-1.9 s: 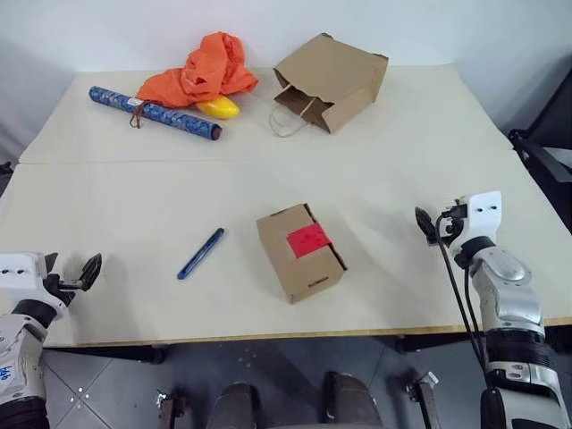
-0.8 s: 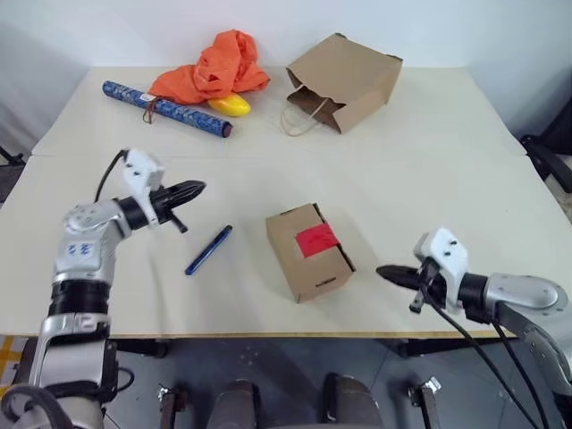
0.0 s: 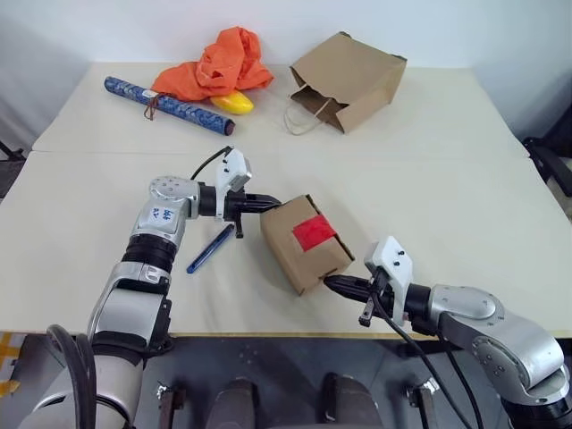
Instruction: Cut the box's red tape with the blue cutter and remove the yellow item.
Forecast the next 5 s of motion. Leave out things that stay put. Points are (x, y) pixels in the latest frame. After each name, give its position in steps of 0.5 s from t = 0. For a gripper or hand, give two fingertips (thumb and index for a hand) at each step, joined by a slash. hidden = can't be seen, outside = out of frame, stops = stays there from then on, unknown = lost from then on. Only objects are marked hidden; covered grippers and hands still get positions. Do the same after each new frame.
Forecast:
cardboard box with red tape: (307, 244) (330, 236) (339, 245) (345, 247) (340, 245) (338, 245) (338, 245) (338, 245) (338, 245) (331, 245) (327, 246)
blue cutter: (209, 249) (214, 246) (214, 246) (214, 246) (211, 248) (210, 248) (210, 248) (210, 248) (204, 242) (205, 261) (209, 277)
left gripper: (280, 201)/(281, 204) (289, 218)/(289, 222) (299, 216)/(299, 220) (307, 213)/(307, 215) (237, 197)/(248, 215) (165, 235)/(188, 256) (147, 262)/(176, 282) (181, 248)/(206, 271) (189, 254)/(191, 258) (184, 271)/(187, 277) (185, 281)/(186, 290)
right gripper: (324, 282)/(324, 279) (374, 247)/(375, 243) (376, 268)/(377, 265) (382, 279)/(382, 275) (407, 244)/(428, 228) (408, 224)/(433, 196) (394, 222)/(412, 188) (386, 223)/(403, 185) (389, 220)/(408, 180) (306, 240)/(317, 198) (249, 259)/(253, 252)

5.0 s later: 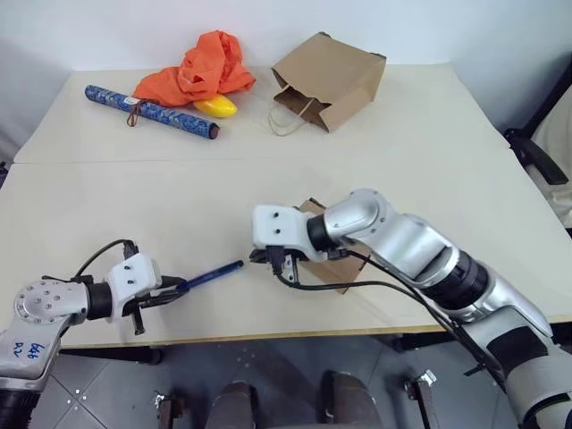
blue cutter: (209, 277) (210, 284) (211, 291) (211, 289) (211, 276) (223, 227) (249, 198) (264, 195) (260, 197) (265, 195) (282, 180)
left gripper: (185, 281)/(186, 290) (186, 288)/(188, 297) (187, 296)/(190, 304) (188, 294)/(190, 303) (188, 284)/(190, 293) (199, 240)/(206, 248) (224, 207)/(231, 216) (238, 209)/(244, 217) (234, 206)/(242, 217) (217, 204)/(232, 221) (164, 210)/(194, 238)
right gripper: (249, 259)/(253, 252) (237, 270)/(240, 262) (225, 282)/(226, 273) (218, 275)/(220, 267) (225, 247)/(228, 241) (264, 227)/(273, 200) (257, 203)/(271, 181) (242, 207)/(256, 189) (251, 204)/(259, 192) (259, 197)/(262, 192) (279, 183)/(281, 177)

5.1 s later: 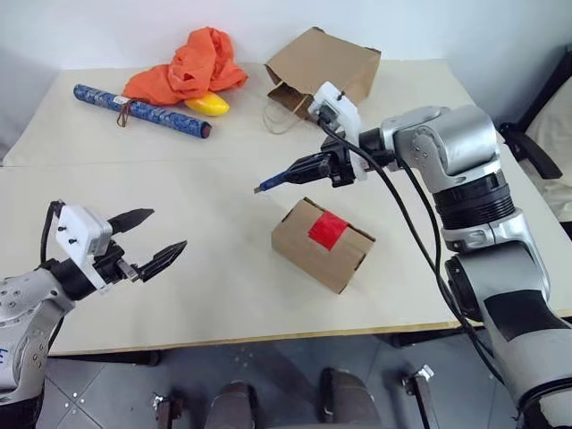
cardboard box with red tape: (322, 246) (325, 246) (325, 246) (325, 246) (330, 248) (335, 250) stops
blue cutter: (286, 177) (313, 178) (334, 186) (349, 195) (359, 202) (370, 210) (377, 216) (401, 235) (384, 223) (393, 232) (402, 241)
left gripper: (154, 211)/(187, 241) (212, 211)/(234, 234) (268, 221)/(278, 234) (312, 229)/(313, 233) (315, 231)/(316, 235) (318, 233)/(319, 237) stops
right gripper: (282, 180)/(284, 174) (309, 182)/(309, 177) (328, 191)/(329, 186) (341, 201)/(342, 196) (352, 208)/(353, 203) (362, 214)/(363, 210) (370, 221)/(371, 216) (391, 240)/(391, 236) (375, 227)/(376, 223) (392, 232)/(401, 227) (408, 237)/(426, 231)

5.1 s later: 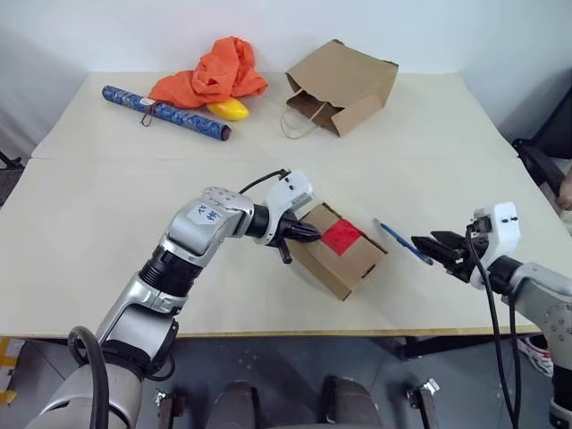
cardboard box with red tape: (337, 251) (324, 243) (327, 243) (304, 246) (274, 249) (275, 248) (277, 248) (283, 250) (286, 251) (281, 251) (274, 249)
blue cutter: (404, 242) (393, 240) (398, 242) (397, 242) (394, 241) (393, 241) hidden hidden hidden (389, 242) (381, 239)
left gripper: (320, 233)/(321, 237) (283, 209)/(285, 214) (282, 257)/(283, 261) (277, 243)/(277, 246) (247, 230)/(247, 233) (252, 222)/(253, 225) (279, 225)/(280, 229) (281, 232)/(282, 236) (278, 235)/(279, 239) stops
right gripper: (411, 238)/(431, 232) (407, 212)/(441, 196) (357, 215)/(358, 213) (328, 239)/(329, 236) (309, 243)/(310, 239) (316, 237)/(322, 221) (303, 259)/(316, 222) (316, 268)/(329, 233) (324, 276)/(334, 253) (296, 270)/(298, 266) (285, 262)/(287, 258)
human hand: (570, 202)/(566, 208) (568, 192)/(562, 198) (570, 194)/(565, 199) (570, 194)/(564, 199) (569, 194)/(563, 199) (569, 192)/(563, 198) (569, 193)/(563, 199) (570, 197)/(565, 202) (570, 196)/(563, 202) (566, 194)/(559, 200) (560, 189)/(553, 196)

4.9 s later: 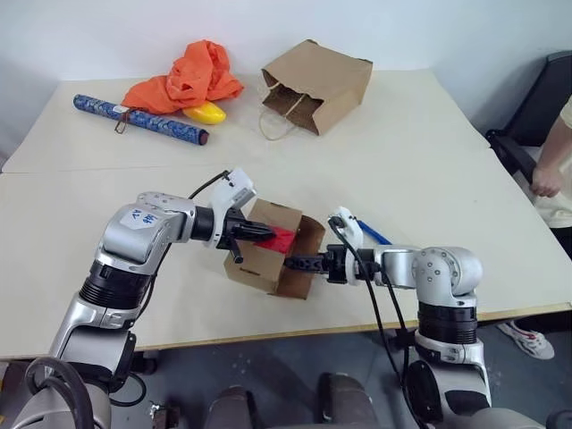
cardboard box with red tape: (273, 249) (275, 248) (288, 242) (294, 243) (294, 243) (291, 243) (290, 243) (295, 227) (304, 199) (305, 211) (303, 213)
left gripper: (275, 232)/(276, 236) (276, 232)/(277, 236) (281, 230)/(282, 233) (285, 230)/(285, 234) (285, 228)/(285, 231) (283, 228)/(283, 231) (282, 228)/(282, 231) (277, 215)/(277, 219) (273, 195)/(273, 199) (290, 195)/(290, 199) (278, 218)/(278, 221)
right gripper: (284, 263)/(286, 259) (290, 258)/(292, 255) (314, 223)/(315, 220) (324, 223)/(325, 220) (319, 242)/(320, 238) (312, 250)/(313, 246) (307, 256)/(307, 252) (310, 234)/(311, 231) (312, 208)/(314, 205) (314, 217)/(315, 214) (310, 214)/(312, 212)
human hand: (559, 189)/(551, 196) (565, 191)/(558, 198) (568, 187)/(561, 194) (569, 189)/(563, 195) (569, 188)/(563, 195) (569, 188)/(562, 194) (568, 187)/(561, 193) (569, 187)/(562, 194) (569, 186)/(563, 192) outside (570, 184)/(564, 190)

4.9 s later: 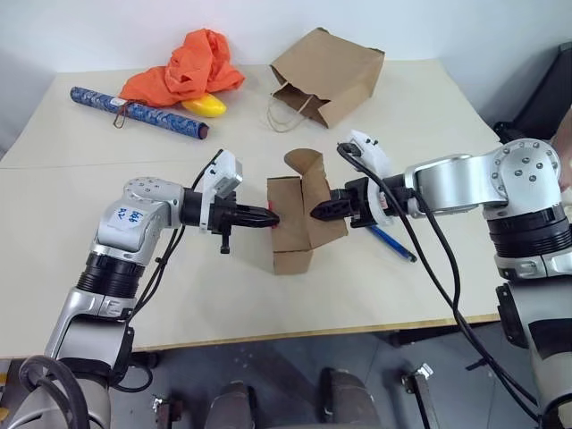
cardboard box with red tape: (304, 213) (301, 213) (299, 221) (298, 229) (297, 233) (299, 233) (295, 240) stops
blue cutter: (389, 240) (387, 240) (393, 241) (399, 242) stops
yellow plush toy: hidden hidden hidden hidden (265, 225) (267, 224) (259, 229) (251, 239) stops
left gripper: (279, 217)/(279, 221) (275, 220)/(275, 223) (266, 231)/(266, 235) (257, 241)/(257, 246) (240, 228)/(246, 247) (196, 186)/(214, 215) (242, 194)/(251, 228) (265, 207)/(268, 246) (265, 214)/(266, 254) (265, 222)/(264, 261) (267, 226)/(265, 265)
right gripper: (310, 214)/(312, 212) (308, 214)/(310, 211) (318, 219)/(320, 216) (327, 224)/(330, 221) (331, 222)/(355, 209) (334, 221)/(359, 203) (357, 213)/(385, 186) (373, 209)/(402, 174) (376, 212)/(402, 174) (378, 215)/(402, 173) (379, 237)/(397, 190)
human hand: (570, 183)/(564, 189) (570, 186)/(564, 192) (570, 188)/(565, 194) (570, 190)/(566, 196) (570, 191)/(567, 198) stops

